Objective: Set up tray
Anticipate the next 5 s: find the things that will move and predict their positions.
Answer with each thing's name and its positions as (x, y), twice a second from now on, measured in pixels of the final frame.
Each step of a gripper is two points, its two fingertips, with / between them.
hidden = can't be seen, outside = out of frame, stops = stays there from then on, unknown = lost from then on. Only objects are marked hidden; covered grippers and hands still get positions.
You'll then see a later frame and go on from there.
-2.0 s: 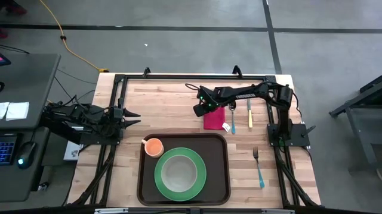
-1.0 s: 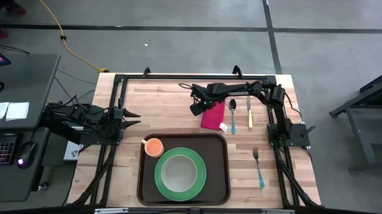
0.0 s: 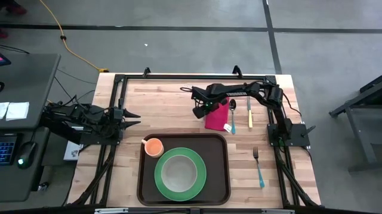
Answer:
pink cloth napkin: (217, 114) (220, 114) (220, 114) (219, 114) (219, 114) (219, 114) (217, 115) (218, 120) (217, 125) (217, 131) (217, 135)
robot's right gripper: (208, 113)/(211, 111) (210, 114)/(213, 113) (209, 114)/(211, 113) (209, 114)/(210, 114) (211, 115)/(211, 115) (209, 111)/(209, 111) (211, 115)/(211, 115) (211, 124)/(211, 124) (212, 124)/(212, 124) (213, 133)/(213, 133) (213, 135)/(213, 135)

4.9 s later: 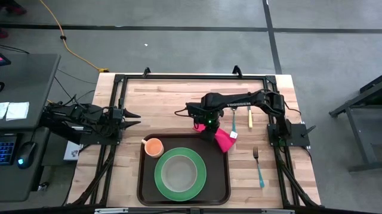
pink cloth napkin: (217, 134) (217, 137) (217, 143) (218, 149) (219, 155) (219, 157) (219, 159) stops
robot's left gripper: (141, 116)/(141, 122) (141, 117)/(140, 123) (141, 118)/(140, 124) (141, 120)/(140, 126) (141, 121)/(140, 127) (141, 122)/(140, 127) (141, 122)/(140, 127) (141, 121)/(140, 127) (141, 122)/(140, 128) stops
robot's right gripper: (213, 135)/(213, 135) (213, 138)/(213, 138) (212, 146)/(212, 146) (214, 153)/(214, 153) (216, 158)/(216, 158) (215, 158)/(215, 158) (214, 160)/(214, 160) (211, 163)/(211, 163) (212, 164)/(212, 164) (211, 163)/(211, 163) (212, 159)/(212, 159)

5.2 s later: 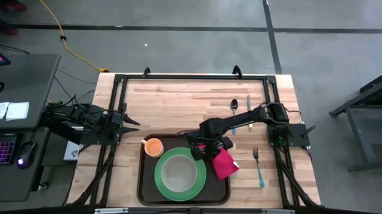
pink cloth napkin: (220, 159) (220, 165) (219, 165) (217, 167) (217, 166) (217, 166) stops
robot's right gripper: (212, 159)/(212, 159) (211, 164)/(211, 164) (209, 165)/(209, 165) (209, 169)/(209, 169) (209, 165)/(209, 165) (207, 166)/(207, 166) (206, 165)/(206, 165) (207, 165)/(207, 165) (208, 164)/(210, 164) (207, 164)/(211, 165) (207, 166)/(212, 166)

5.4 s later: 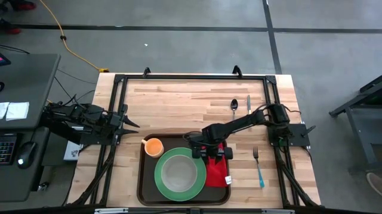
robot's right gripper: (209, 164)/(214, 164) (210, 152)/(215, 153) (219, 135)/(224, 136) (224, 123)/(229, 123) (227, 118)/(231, 117) (232, 117)/(236, 116) (237, 121)/(242, 119) (240, 119)/(245, 118) (241, 122)/(246, 121) (241, 127)/(246, 126) (243, 135)/(248, 133)

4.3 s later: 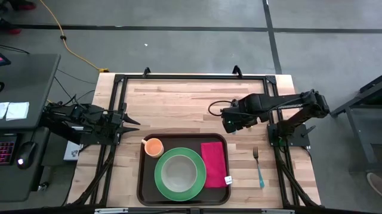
robot's right gripper: (241, 125)/(246, 124) (242, 132)/(247, 130) (245, 140)/(250, 138) (248, 146)/(253, 145) (254, 149)/(259, 147) (262, 151)/(267, 150) (258, 152)/(263, 150) (257, 151)/(262, 149) (255, 156)/(260, 155) (255, 156)/(260, 155) (255, 161)/(260, 160)

